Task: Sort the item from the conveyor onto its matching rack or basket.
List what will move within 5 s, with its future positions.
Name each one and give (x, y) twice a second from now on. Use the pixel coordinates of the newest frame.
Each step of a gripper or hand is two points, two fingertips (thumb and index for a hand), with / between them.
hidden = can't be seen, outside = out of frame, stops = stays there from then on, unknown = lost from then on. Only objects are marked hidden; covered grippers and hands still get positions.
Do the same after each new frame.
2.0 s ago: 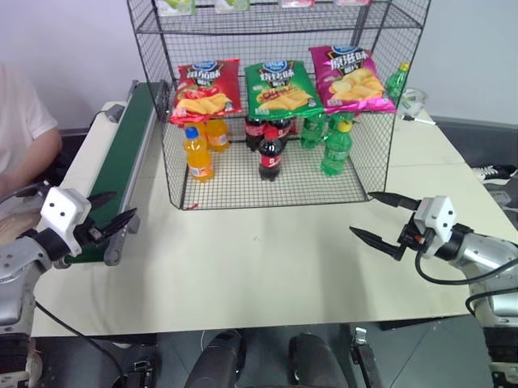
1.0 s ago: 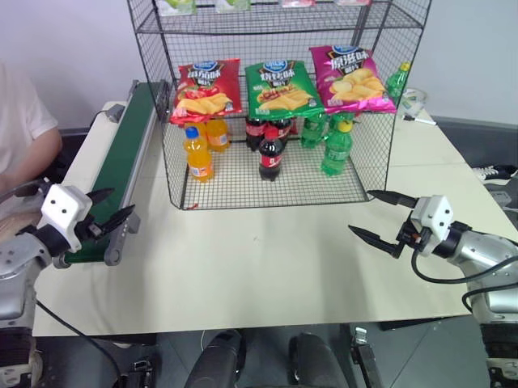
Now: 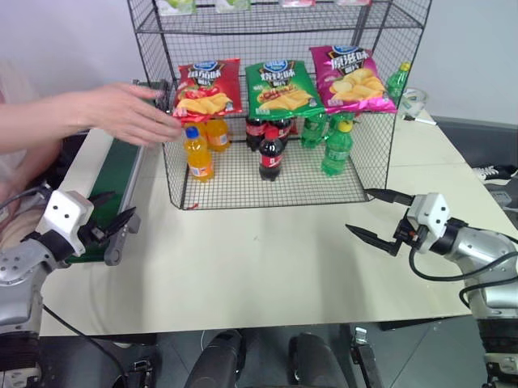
red chip bag: (206, 91) (138, 72) (124, 53) (143, 92) (138, 106) (131, 119) (128, 132) (128, 145) (121, 162) (112, 182) (102, 204)
left gripper: (116, 192)/(137, 208) (117, 189)/(138, 205) (123, 195)/(142, 211) (125, 201)/(143, 217) (117, 207)/(137, 223) (100, 214)/(125, 227) (67, 249)/(96, 264) (48, 259)/(71, 276) (56, 252)/(78, 269) (66, 253)/(85, 270) (68, 251)/(87, 266)
right gripper: (364, 190)/(345, 225) (355, 200)/(341, 234) (349, 202)/(336, 238) (348, 200)/(335, 236) (340, 205)/(329, 242) (325, 215)/(317, 254) (301, 214)/(295, 252) (292, 221)/(291, 262) (289, 226)/(288, 268) (287, 223)/(285, 264) (287, 221)/(285, 261)
hand on the left: (163, 93)/(182, 124) (87, 50)/(97, 65) (108, 46)/(115, 57) (128, 102)/(134, 111) (63, 110)/(82, 101) outside outside outside outside outside outside

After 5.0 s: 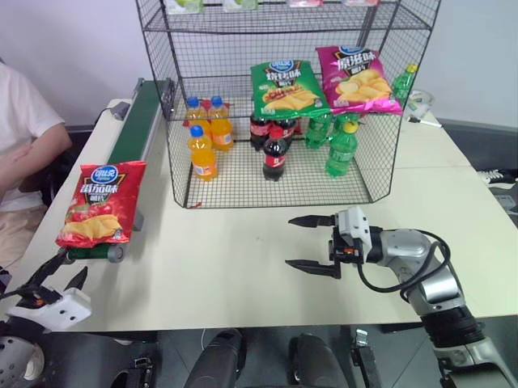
red chip bag: (102, 204) (94, 229) (90, 234) (88, 230) (144, 159) (188, 76) (188, 91) (202, 89) (197, 90) stops
left gripper: (68, 251)/(87, 266) (72, 243)/(87, 264) (85, 244)/(86, 250) (81, 234)/(83, 239) (137, 152)/(138, 158) (177, 68)/(180, 74) (185, 86)/(187, 91) (199, 86)/(200, 91) (197, 80)/(202, 96) (184, 86)/(202, 116) (160, 125)/(191, 150)
right gripper: (287, 221)/(285, 261) (287, 217)/(284, 257) (287, 217)/(284, 257) (287, 215)/(283, 255) (337, 152)/(307, 179) (329, 154)/(299, 182) (327, 153)/(298, 181) (328, 154)/(298, 182) (328, 154)/(298, 183) (329, 158)/(299, 187) (331, 158)/(304, 188)

